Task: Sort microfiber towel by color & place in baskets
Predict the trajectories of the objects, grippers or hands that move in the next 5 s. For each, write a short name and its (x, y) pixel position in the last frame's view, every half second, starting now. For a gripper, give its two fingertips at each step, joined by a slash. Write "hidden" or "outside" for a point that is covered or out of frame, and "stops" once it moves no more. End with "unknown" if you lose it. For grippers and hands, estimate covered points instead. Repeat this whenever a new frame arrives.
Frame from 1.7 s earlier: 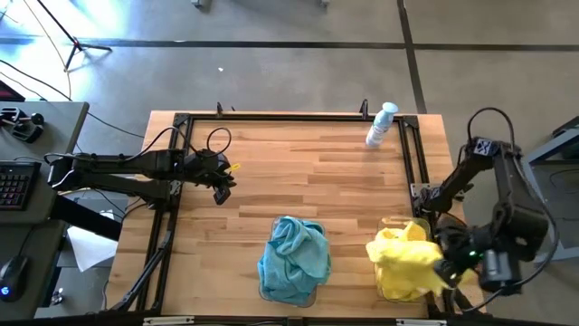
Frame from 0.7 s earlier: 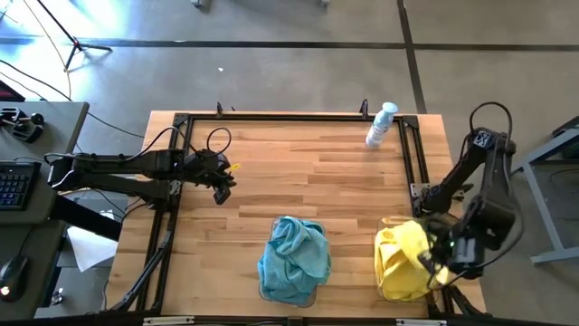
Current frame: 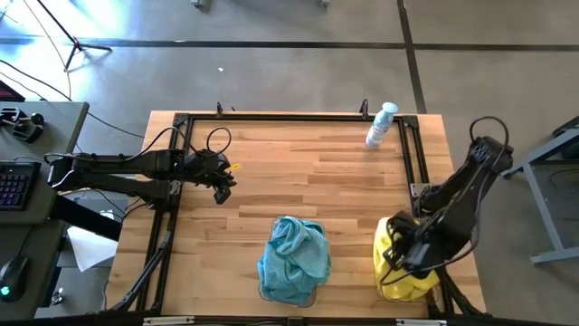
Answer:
yellow microfiber towel: (407, 259) (406, 262) (405, 265) (404, 267) stops
robot's right gripper: (398, 248)/(398, 248) (395, 264)/(395, 263) (397, 274)/(398, 273) (400, 271)/(402, 270) (401, 276)/(409, 270) (410, 270)/(417, 263) (405, 260)/(407, 249) (392, 269)/(392, 261) (397, 268)/(396, 259) (409, 258)/(409, 248) (369, 233)/(370, 232)

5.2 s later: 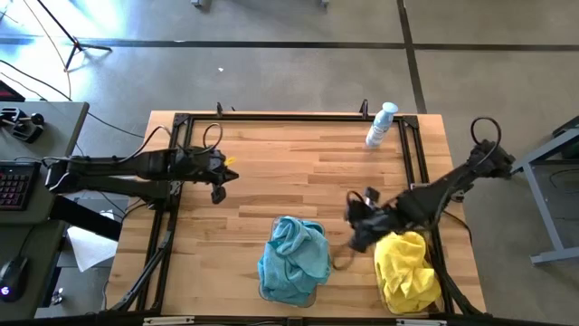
robot's left gripper: (239, 176)/(239, 176) (232, 185)/(232, 185) (224, 191)/(224, 191) (229, 189)/(229, 189) stops
robot's right gripper: (346, 221)/(347, 221) (327, 196)/(327, 196) (324, 186)/(324, 186) (324, 181)/(324, 181) (325, 181)/(325, 181) (332, 195)/(332, 195) (351, 190)/(351, 190) (359, 188)/(359, 188) (365, 190)/(365, 190) stops

